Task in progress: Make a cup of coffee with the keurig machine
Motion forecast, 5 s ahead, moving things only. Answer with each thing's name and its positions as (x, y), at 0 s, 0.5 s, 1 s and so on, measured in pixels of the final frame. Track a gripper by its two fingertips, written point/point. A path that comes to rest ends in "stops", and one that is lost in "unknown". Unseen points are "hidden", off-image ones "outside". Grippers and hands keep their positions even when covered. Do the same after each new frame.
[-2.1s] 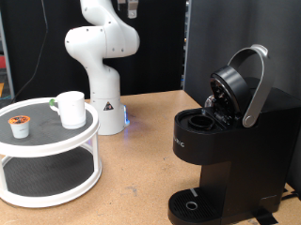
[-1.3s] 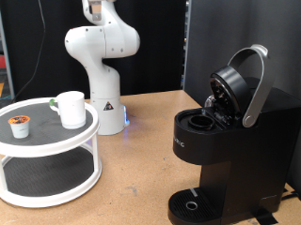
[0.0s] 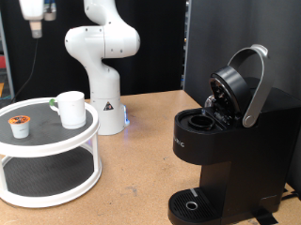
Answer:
gripper: (59, 30)/(59, 23) (28, 40)/(30, 31) (12, 44)/(15, 37) (12, 45)/(13, 38) (17, 67)/(18, 58) (8, 91)/(11, 80) (7, 108)/(10, 96) (15, 116)/(16, 103) (19, 121)/(20, 109) (20, 127)/(20, 114) (19, 131)/(20, 118)

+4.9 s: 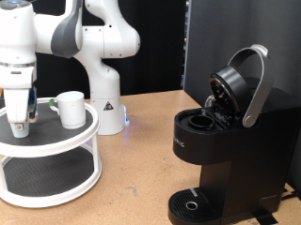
white coffee pod with orange top: (20, 127) (19, 122) (21, 105) (32, 98) (58, 96) (80, 100) (103, 99) (118, 99) (143, 95) (155, 92) (167, 89)
gripper: (19, 130)/(20, 117) (19, 128)/(20, 121) (19, 120)/(19, 113) (19, 96)/(19, 91) (41, 98)/(42, 93) (62, 97)/(62, 92) (87, 100)/(88, 96) (101, 100)/(103, 95) (128, 97)/(126, 93) (143, 96)/(139, 91) (163, 88)/(158, 82)

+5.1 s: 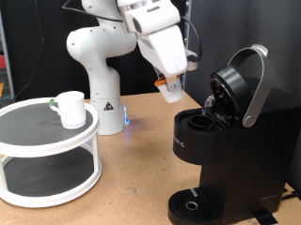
white coffee pod with orange top: (169, 89) (175, 90) (186, 94) (192, 95) (198, 96) (197, 104) (196, 110) (199, 116) (201, 120) stops
gripper: (166, 87)/(160, 81) (175, 90)/(168, 84) (178, 91)/(171, 85) (193, 95)/(185, 89) (200, 94)/(191, 88) (201, 100)/(192, 94) (200, 109)/(191, 102) (201, 114)/(192, 107) (204, 120)/(195, 113) (204, 123)/(194, 114) (208, 127)/(192, 112)

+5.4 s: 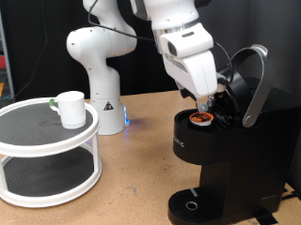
black Keurig lid with silver handle: (241, 88) (241, 88) (241, 88) (241, 88) (241, 88) (241, 88) (241, 88) (241, 88) (241, 88) (240, 87) (235, 88)
gripper: (207, 121)/(192, 108) (198, 106)/(183, 94) (194, 100)/(179, 88) (181, 66)/(168, 57) (172, 45)/(160, 39) (205, 38)/(190, 31) (241, 39)/(222, 33) (262, 38)/(242, 34) (272, 40)/(265, 38) (270, 44)/(270, 44) (263, 47)/(263, 47)

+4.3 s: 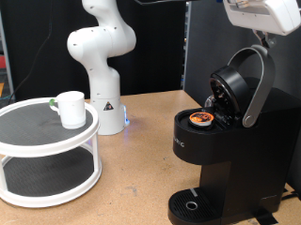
black Keurig lid with silver handle: (241, 88) (239, 87) (227, 92) (218, 99) (213, 109) (212, 113) stops
gripper: (271, 42)/(270, 42) (267, 47)/(266, 46) (253, 46)/(253, 46) (220, 55)/(220, 55) (196, 72)/(196, 72) (178, 100)/(178, 100) (174, 118)/(174, 118) (173, 118)/(173, 118) (168, 116)/(168, 115) (168, 92)/(168, 92) (175, 85)/(175, 85)

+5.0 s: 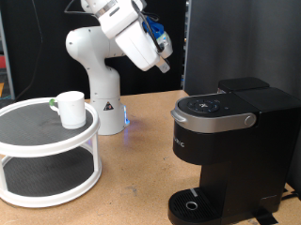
gripper: (175, 85)/(175, 85) (167, 70)/(167, 70) (158, 56)/(158, 56) (141, 46)/(141, 46) (135, 43)/(135, 43) (125, 40)/(125, 39) (106, 35)/(105, 35) (99, 37)/(99, 37) (84, 33)/(84, 33) (71, 40)/(71, 40) (62, 37)/(62, 37)

